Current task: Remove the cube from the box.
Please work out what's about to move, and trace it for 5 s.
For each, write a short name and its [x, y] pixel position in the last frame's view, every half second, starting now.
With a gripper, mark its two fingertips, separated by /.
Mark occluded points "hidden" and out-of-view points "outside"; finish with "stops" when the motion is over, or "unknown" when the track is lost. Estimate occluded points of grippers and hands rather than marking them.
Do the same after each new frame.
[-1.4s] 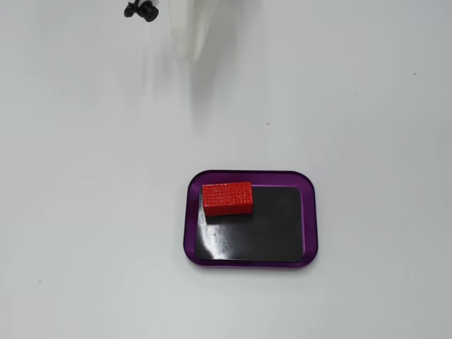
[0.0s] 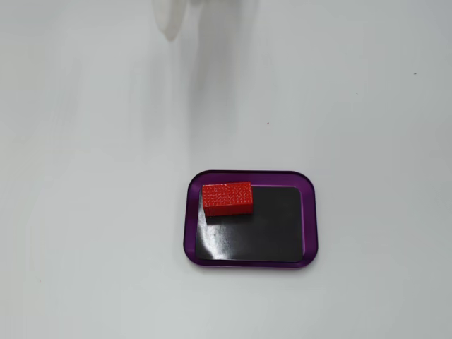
red rectangular block: [227, 198] [227, 198] [227, 198] [227, 198] [227, 198] [230, 186] [244, 148] [254, 112] [251, 112] [252, 119] [253, 124]
white robot gripper: [168, 38]/[172, 40] [173, 149]/[186, 123] [200, 196]/[206, 156] [212, 213]/[215, 169] [219, 223]/[220, 181] [223, 204]/[224, 179] [237, 166]/[237, 142] [249, 128]/[247, 109] [246, 125]/[245, 108] [248, 131]/[245, 109] outside

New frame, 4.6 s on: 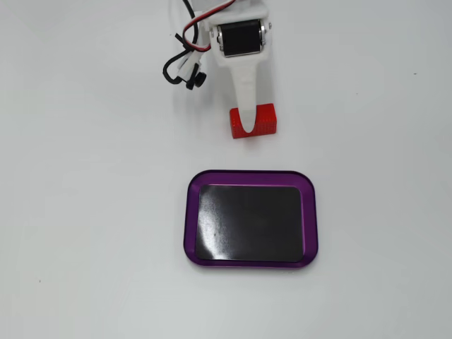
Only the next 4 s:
white robot gripper: [249, 132]/[245, 109] outside [234, 6]/[237, 8] [222, 30]/[226, 32] [206, 60]/[213, 62] stops

